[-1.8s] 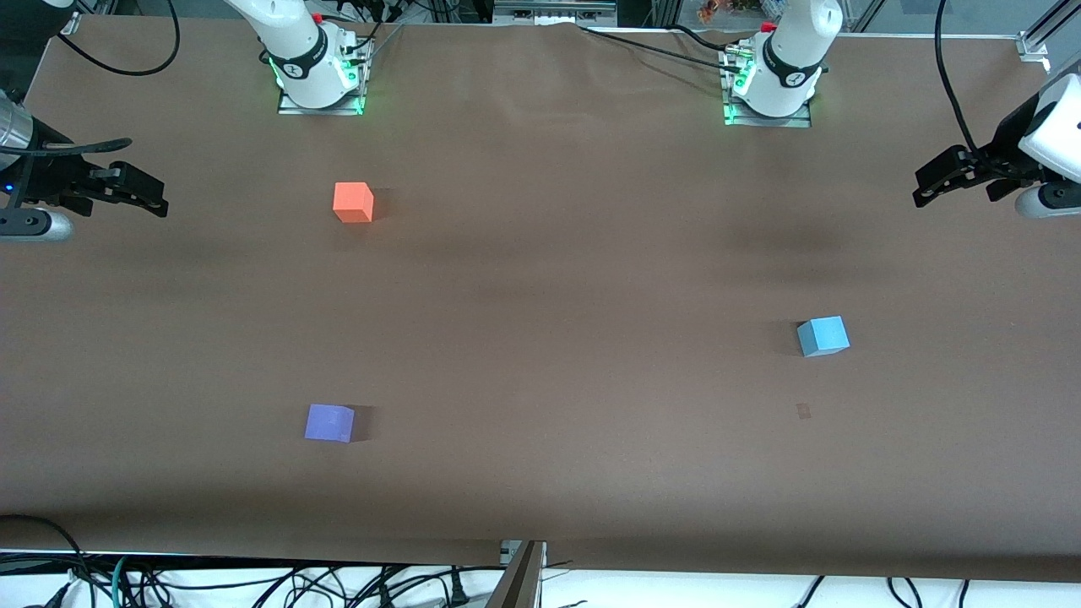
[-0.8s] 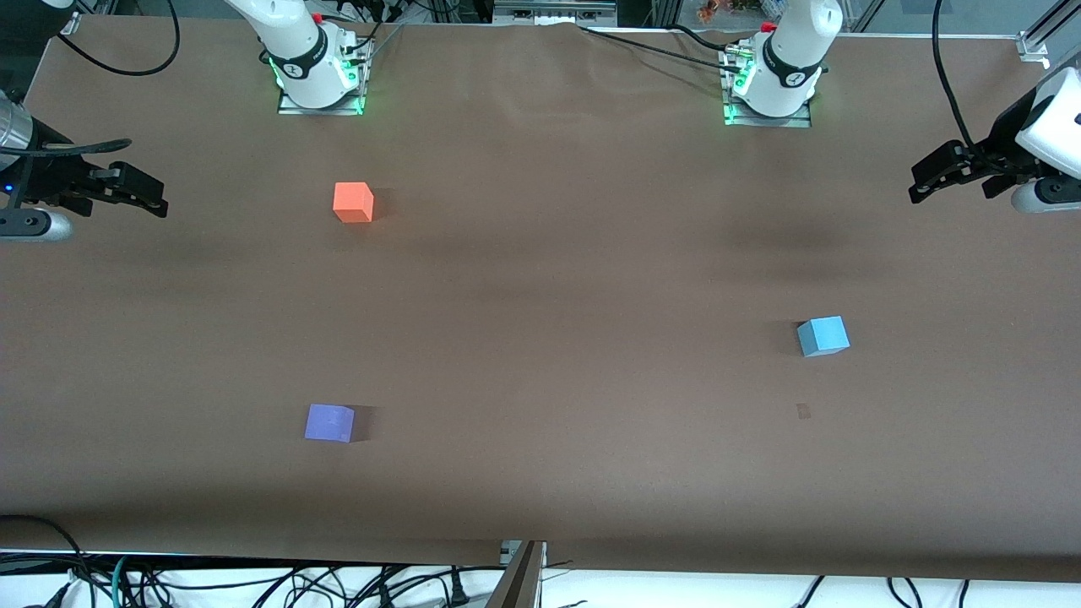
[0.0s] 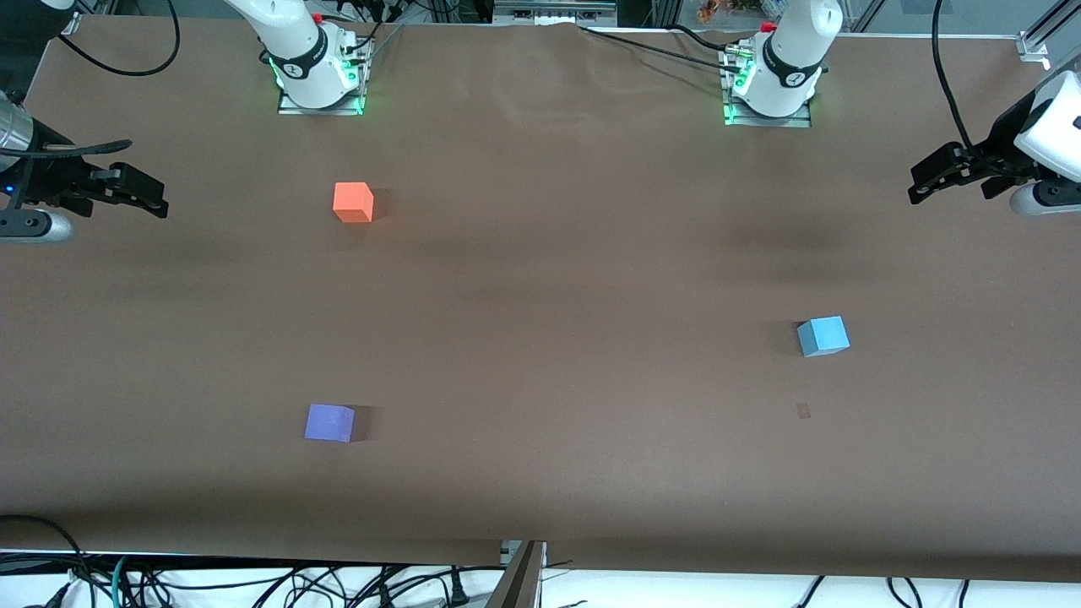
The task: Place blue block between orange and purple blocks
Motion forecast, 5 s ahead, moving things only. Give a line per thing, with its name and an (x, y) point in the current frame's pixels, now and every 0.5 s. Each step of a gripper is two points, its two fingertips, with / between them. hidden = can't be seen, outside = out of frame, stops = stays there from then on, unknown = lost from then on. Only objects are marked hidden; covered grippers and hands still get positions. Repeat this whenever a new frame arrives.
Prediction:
light blue block: (823, 336) (823, 336) (823, 336) (823, 336) (823, 336) (823, 336) (823, 336) (823, 336) (823, 336) (823, 336) (790, 337)
robot's left gripper: (914, 197)/(982, 191) (914, 197)/(982, 191) (915, 198)/(982, 192) (908, 205)/(974, 199) (896, 240)/(958, 233) (853, 279)/(908, 272) (832, 324)/(881, 317) (821, 342)/(867, 336) (812, 345)/(857, 340) (808, 341)/(843, 339) (779, 341)/(809, 343)

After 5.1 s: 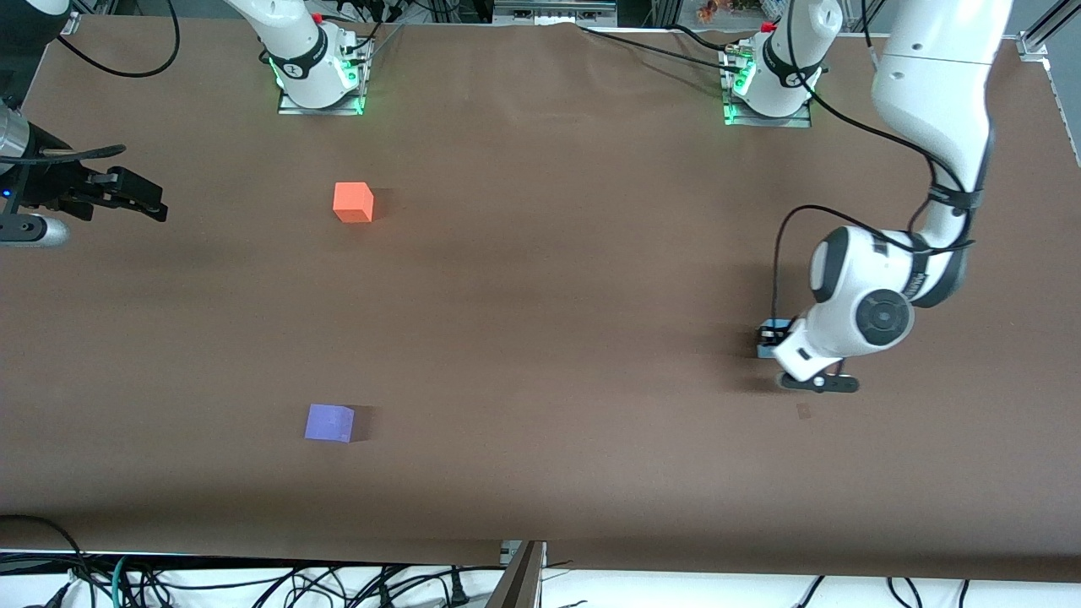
light blue block: (782, 338) (655, 314) hidden hidden (540, 294) stops
robot's left gripper: (764, 341)/(794, 343) (641, 315)/(670, 317) (542, 288)/(569, 282) (518, 298)/(562, 289) (600, 323)/(647, 311) (727, 293)/(782, 283) (828, 225)/(891, 218) (864, 216)/(930, 215) (873, 216)/(939, 217) (892, 206)/(958, 205) (919, 207)/(986, 202)
robot's right gripper: (94, 214)/(161, 215) (100, 222)/(166, 222) (110, 242)/(175, 242) (117, 249)/(181, 250) (151, 262)/(211, 260) (319, 288)/(375, 291) (438, 294)/(488, 298) (493, 288)/(539, 293) (515, 284)/(559, 289) stops

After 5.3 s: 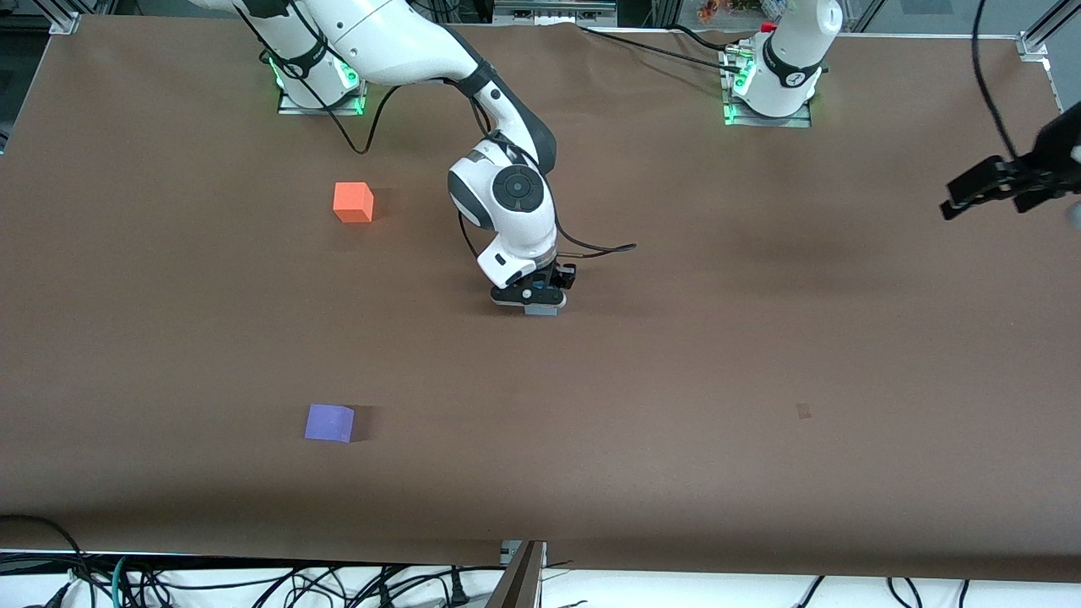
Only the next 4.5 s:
light blue block: (540, 296) (514, 317) (429, 331) (350, 328) (334, 311) stops
robot's left gripper: (946, 212)/(1013, 205) (944, 228)/(1011, 222) (925, 230)/(992, 226) stops
robot's right gripper: (527, 290)/(555, 292) (507, 316)/(534, 319) (406, 333)/(435, 335) (330, 323)/(359, 325) (315, 308)/(342, 308) (314, 307)/(349, 306) (257, 313)/(308, 306) (152, 280)/(211, 273) (106, 245)/(171, 237) (43, 199)/(116, 192)

